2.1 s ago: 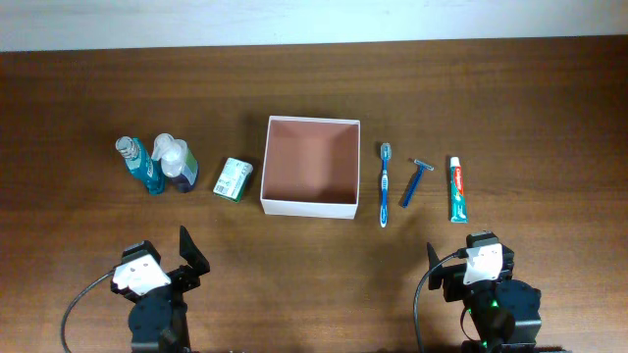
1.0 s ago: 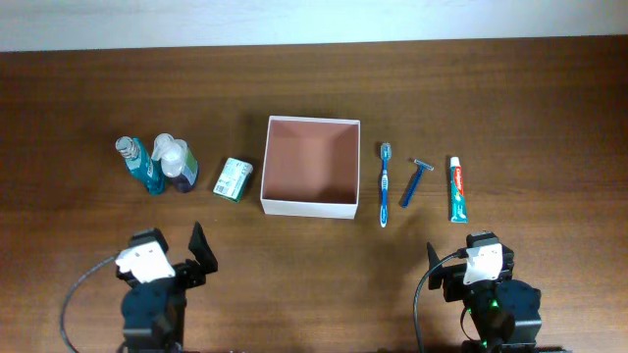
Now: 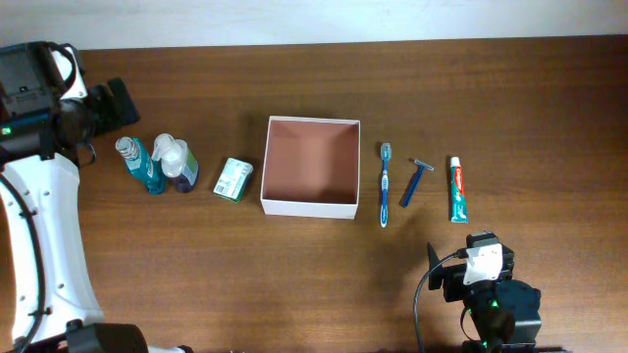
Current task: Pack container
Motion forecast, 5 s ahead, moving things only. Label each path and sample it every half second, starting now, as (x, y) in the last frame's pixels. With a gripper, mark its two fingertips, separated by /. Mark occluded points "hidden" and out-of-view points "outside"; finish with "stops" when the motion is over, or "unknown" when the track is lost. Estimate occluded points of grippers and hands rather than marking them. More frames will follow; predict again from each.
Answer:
teal mouthwash bottle: (142, 167) (142, 167) (142, 167) (143, 169) (145, 174) (134, 162) (121, 140) (200, 124) (286, 133) (341, 141) (349, 144)
robot's left gripper: (74, 121)/(128, 101) (90, 133)/(137, 120) (121, 154)/(151, 146) (131, 156)/(148, 152) (133, 162)/(150, 157) (120, 150)/(138, 145) (103, 122)/(124, 118) (219, 89)/(240, 92) (303, 101)/(320, 105) (342, 117)/(357, 122) (319, 121)/(354, 133)

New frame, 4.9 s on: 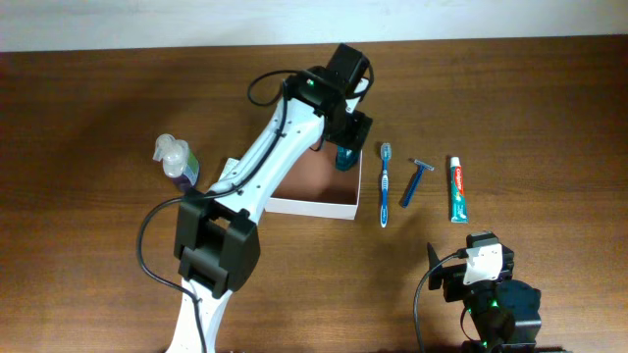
clear pump bottle with purple liquid: (178, 164) (178, 164) (178, 164) (178, 164) (184, 167) (185, 164) (187, 163) (188, 164) (194, 162) (195, 162) (196, 149)
robot's left gripper: (325, 124)/(359, 136) (245, 109)/(288, 121) (136, 121)/(181, 117) (167, 161)/(193, 158) (171, 165)/(193, 163) (167, 160)/(197, 155) (164, 164)/(201, 158) (154, 144)/(195, 137) (179, 150)/(213, 147) (182, 153)/(206, 151) (184, 154)/(203, 152)

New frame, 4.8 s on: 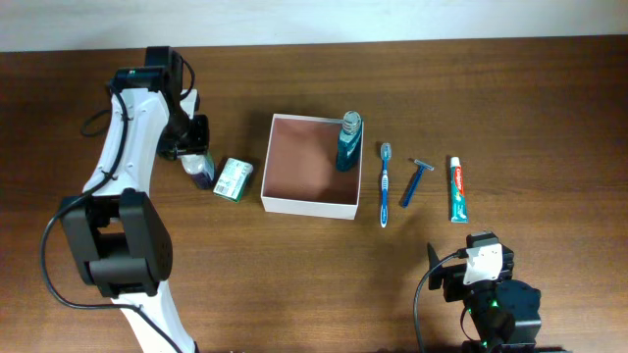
clear pump bottle with purple liquid: (196, 164) (195, 127) (281, 129) (320, 148) (325, 151) stops
green and white soap box: (233, 179) (234, 179) (234, 179) (234, 179) (234, 179) (234, 179) (234, 179) (232, 167) (254, 139) (287, 145) (296, 163)
robot's left gripper: (186, 154)/(204, 153) (183, 113)/(205, 113) (279, 112)/(301, 116) (316, 139)/(335, 144) (290, 132)/(324, 139) (207, 129)/(247, 130) (217, 175)/(251, 180) (226, 189)/(242, 191) (237, 131)/(257, 132) (292, 153)/(312, 153) (273, 160)/(317, 163)

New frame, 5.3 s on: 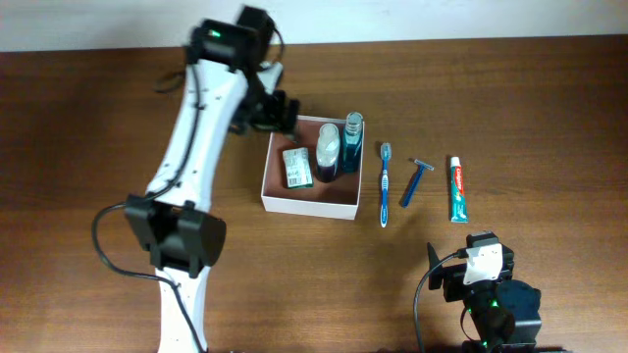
toothpaste tube: (457, 190) (457, 190) (457, 190) (457, 190) (457, 190) (457, 190) (457, 192) (446, 186) (400, 173) (320, 187) (311, 191)
robot's left gripper: (243, 129)/(291, 131) (182, 104)/(237, 106) (164, 101)/(221, 103) stops
robot's right gripper: (430, 245)/(479, 235) (430, 245)/(479, 235) (412, 247)/(455, 237) (435, 198)/(484, 203) (427, 153)/(475, 159) (447, 181)/(477, 187) (449, 183)/(472, 190) (456, 195)/(457, 195) (385, 160)/(385, 160) (304, 164)/(304, 163) (293, 183)/(302, 161)

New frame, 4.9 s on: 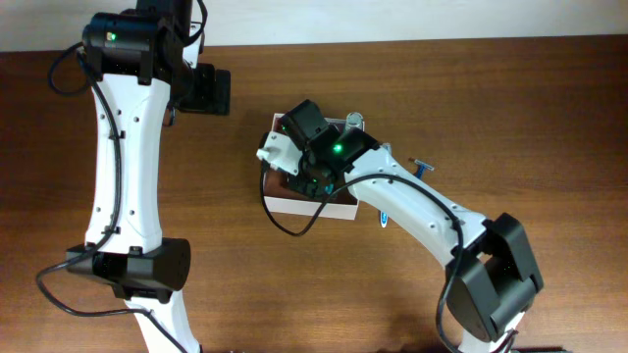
robot's right gripper: (296, 176)/(299, 167) (322, 169)/(341, 150) (413, 148)/(435, 153) (412, 180)/(420, 183) (418, 188)/(419, 188) (348, 170)/(348, 170) (299, 169)/(299, 169) (316, 179)/(331, 163) (388, 153)/(412, 155) (382, 174)/(398, 177) (386, 180)/(394, 182)

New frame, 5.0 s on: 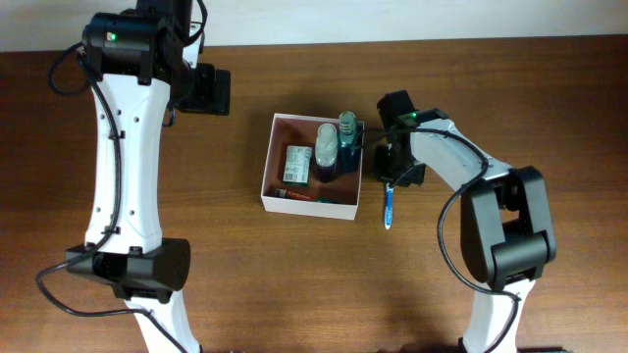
blue and white toothbrush: (390, 187) (409, 186) (364, 188) (319, 190) (310, 191) stops
robot's right gripper: (386, 180)/(394, 182) (410, 178)/(410, 179) (328, 163)/(328, 163) (301, 181)/(306, 163) (330, 158)/(374, 120) (381, 186)/(437, 147) (503, 251)/(580, 223) (483, 221)/(546, 227) (451, 237)/(501, 244) (447, 242)/(495, 249) (447, 242)/(495, 249)

